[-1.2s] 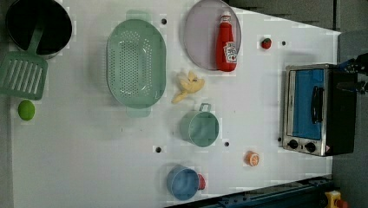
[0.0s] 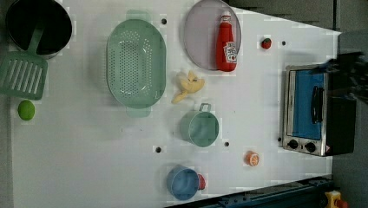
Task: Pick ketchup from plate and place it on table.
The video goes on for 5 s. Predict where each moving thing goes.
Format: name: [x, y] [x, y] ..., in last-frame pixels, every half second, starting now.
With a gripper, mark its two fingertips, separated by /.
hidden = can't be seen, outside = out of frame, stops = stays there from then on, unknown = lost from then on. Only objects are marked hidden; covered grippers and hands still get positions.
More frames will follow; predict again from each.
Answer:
red ketchup bottle: [226, 44] [226, 44] [226, 44] [226, 44] [225, 43] [226, 37] [247, 34] [270, 33] [295, 56] [291, 79] [258, 99]
black robot gripper: [309, 72]/[324, 91] [263, 65]/[281, 76] [246, 53]/[265, 59] [229, 51]/[247, 55] [216, 51]/[228, 53] [213, 50]/[219, 51] [233, 47]/[239, 48] [254, 45]/[261, 47] [276, 68]/[282, 70] [273, 90]/[279, 92] [247, 106]/[258, 112]

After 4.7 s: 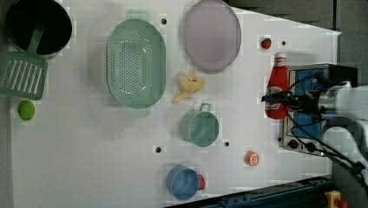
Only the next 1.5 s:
red ketchup bottle: [278, 88] [244, 107] [238, 110] [238, 110]
black robot gripper: [262, 99]/[268, 101] [236, 110]/[251, 119] [258, 97]/[275, 109] [291, 81]/[308, 99]

